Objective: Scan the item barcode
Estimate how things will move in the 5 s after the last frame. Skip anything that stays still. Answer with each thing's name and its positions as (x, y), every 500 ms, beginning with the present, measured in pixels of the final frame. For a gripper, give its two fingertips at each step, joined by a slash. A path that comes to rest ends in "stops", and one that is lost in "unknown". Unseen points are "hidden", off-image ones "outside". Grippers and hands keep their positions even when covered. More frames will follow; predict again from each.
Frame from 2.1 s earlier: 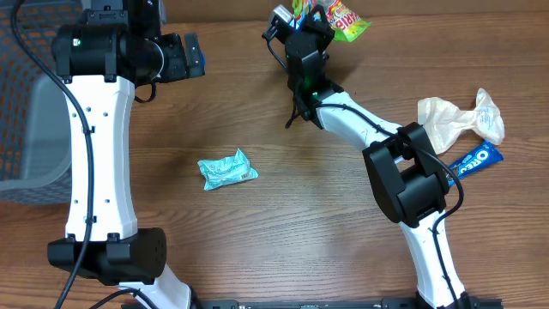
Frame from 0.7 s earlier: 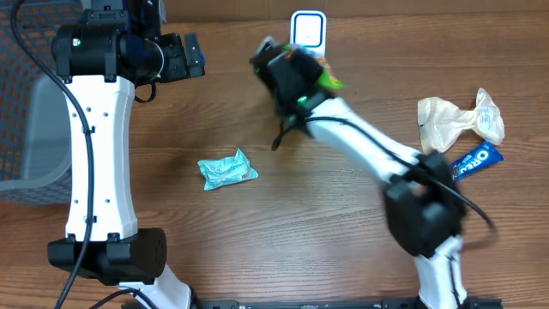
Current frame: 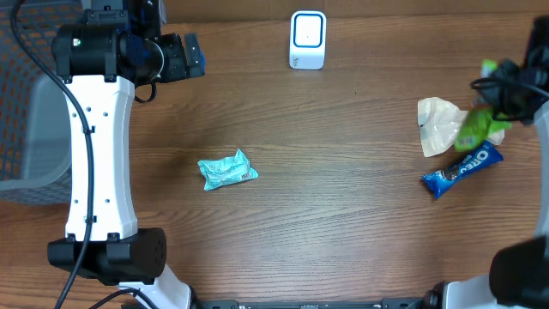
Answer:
green candy bag: (482, 112) (496, 157) stops
light teal packet: (227, 171) (227, 171) (227, 171) (227, 171) (227, 171) (227, 171) (227, 171) (253, 136) (279, 102) (296, 79) (299, 59)
robot's right gripper: (497, 97)/(497, 97) (474, 97)/(489, 111) (320, 87)/(342, 93) (244, 145)/(267, 140) (227, 176)/(240, 153) (235, 165)/(248, 148) (236, 166)/(250, 160) (249, 168)/(249, 168) (301, 104)/(301, 104) (317, 80)/(317, 80) (318, 65)/(318, 65)

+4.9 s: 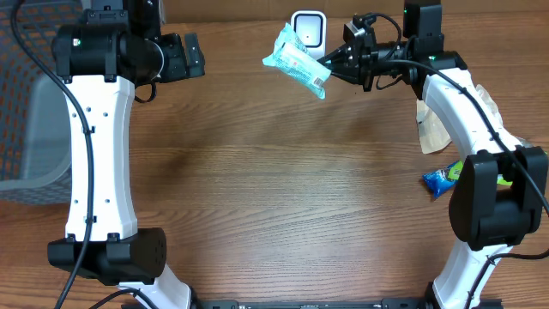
light teal packet: (297, 62) (307, 50) (298, 24) (291, 8) (288, 5) (284, 3) (289, 8) (295, 13) (292, 20) (285, 20) (301, 15)
robot's right gripper: (318, 66)/(318, 66) (329, 51)/(329, 52) (306, 13)/(306, 13) (311, 12)/(312, 12) outside outside outside (324, 4)/(324, 4) (311, 19)/(311, 19) (305, 12)/(305, 12) (319, 7)/(319, 7)

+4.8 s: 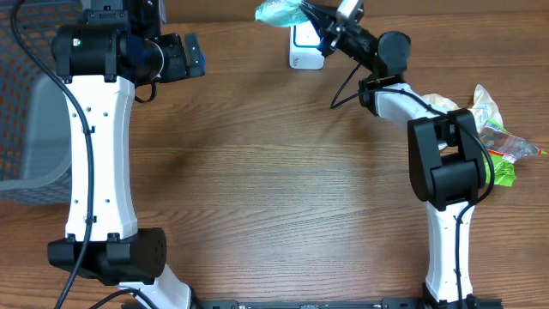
light teal packet: (281, 12) (335, 21) (397, 30) (425, 39) (454, 48) (482, 58) (455, 63) (444, 65) stops
robot's right gripper: (305, 4)/(305, 4) (361, 8)/(361, 8) (426, 16)/(426, 16) (437, 29)/(437, 29) (490, 28)/(490, 28) (511, 34)/(515, 27) (512, 37)/(522, 18) (493, 24)/(490, 19) outside/(439, 11) (420, 2)/(419, 34) (372, 7)/(405, 22)

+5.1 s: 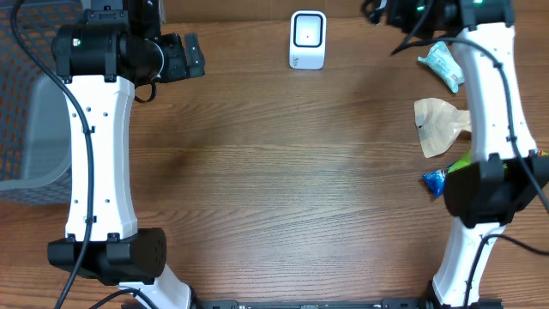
robot's left gripper: (152, 73)/(199, 61) (152, 73)/(199, 61) (152, 73)/(199, 61) (152, 73)/(199, 61) (152, 73)/(199, 61) (152, 73)/(199, 61) (152, 73)/(199, 61) (152, 73)/(199, 61) (152, 73)/(199, 61) (152, 73)/(199, 61) (151, 41)/(203, 38)
robot's right gripper: (359, 13)/(397, 22) (353, 66)/(401, 60) (361, 117)/(424, 99) (389, 185)/(446, 184) (383, 179)/(439, 180) (383, 158)/(429, 152) (416, 170)/(464, 167) (400, 179)/(446, 170) stops

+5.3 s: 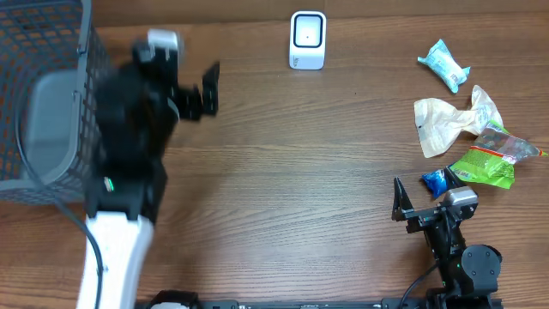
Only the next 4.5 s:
robot's left gripper: (159, 64)/(212, 72) (156, 157)/(206, 162) (162, 179)/(209, 183) stops

